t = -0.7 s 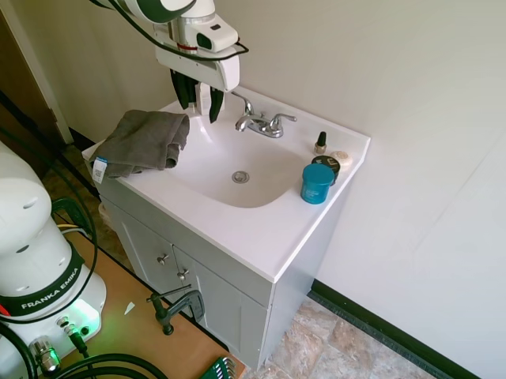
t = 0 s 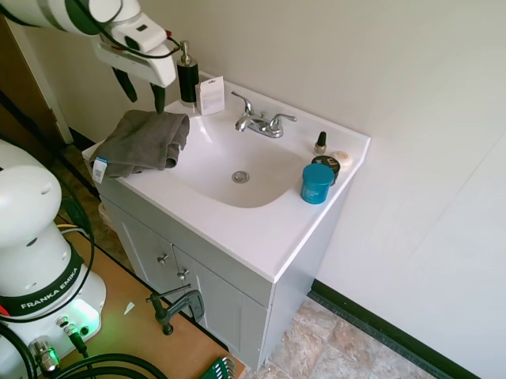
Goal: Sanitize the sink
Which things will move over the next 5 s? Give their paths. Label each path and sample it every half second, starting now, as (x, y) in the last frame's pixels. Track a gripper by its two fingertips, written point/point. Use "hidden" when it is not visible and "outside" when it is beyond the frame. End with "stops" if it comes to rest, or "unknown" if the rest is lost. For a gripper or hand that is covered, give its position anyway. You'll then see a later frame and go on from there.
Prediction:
gray towel with tag: (142, 143) (141, 144) (140, 145) (149, 149) (163, 155) (172, 154) (193, 171) (233, 188) (253, 185) (248, 181) (230, 176)
gripper: (159, 109)/(135, 98) (152, 131)/(131, 120) (153, 146)/(133, 135) (144, 146)/(130, 137) (167, 152)/(161, 146) (176, 153)/(173, 146) (192, 176)/(186, 170) (236, 195)/(227, 192) (261, 191)/(251, 190) (255, 182)/(246, 181) (224, 182)/(216, 178)

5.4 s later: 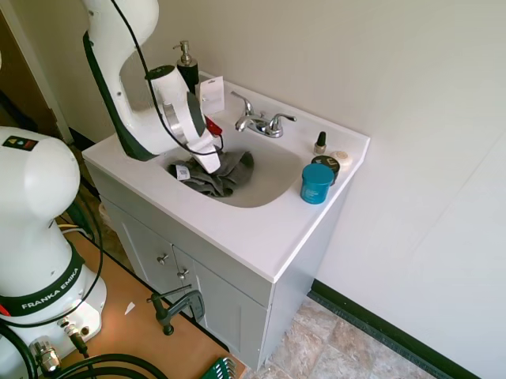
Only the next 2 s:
gray towel with tag: (213, 173) (200, 162) (187, 151) (163, 143) (134, 139)
gripper: (209, 175)/(203, 170) (194, 165)/(191, 157) (184, 148)/(181, 140) (165, 143)/(160, 135) (136, 135)/(128, 128)

